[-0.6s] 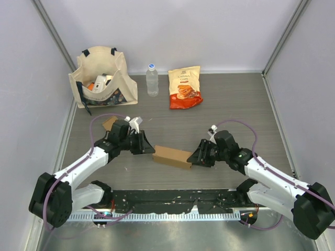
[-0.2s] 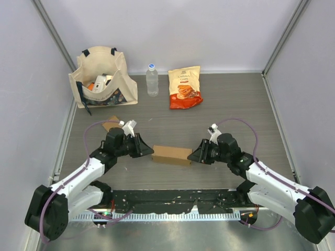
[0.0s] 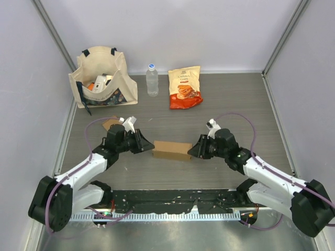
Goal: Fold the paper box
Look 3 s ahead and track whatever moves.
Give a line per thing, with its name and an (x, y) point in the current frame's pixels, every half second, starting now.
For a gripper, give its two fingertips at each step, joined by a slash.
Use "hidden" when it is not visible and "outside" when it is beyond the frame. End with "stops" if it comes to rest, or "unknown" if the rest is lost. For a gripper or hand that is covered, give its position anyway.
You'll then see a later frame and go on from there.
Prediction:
large brown paper box: (172, 151) (172, 141) (172, 137) (172, 139) (166, 132) (157, 122) (149, 112)
small brown paper box: (113, 125) (113, 125) (113, 125) (113, 125) (114, 127) (116, 129) (118, 131)
robot's left gripper: (153, 147)/(155, 146) (158, 122)/(159, 122) (149, 145)/(157, 144) (150, 145)/(157, 140) (154, 129)/(158, 126) (134, 117)/(138, 113) (126, 119)/(136, 110)
robot's right gripper: (188, 153)/(191, 153) (190, 135)/(193, 134) (186, 147)/(196, 145) (184, 138)/(195, 139) (181, 127)/(188, 128) (161, 111)/(167, 113) (167, 117)/(179, 118)

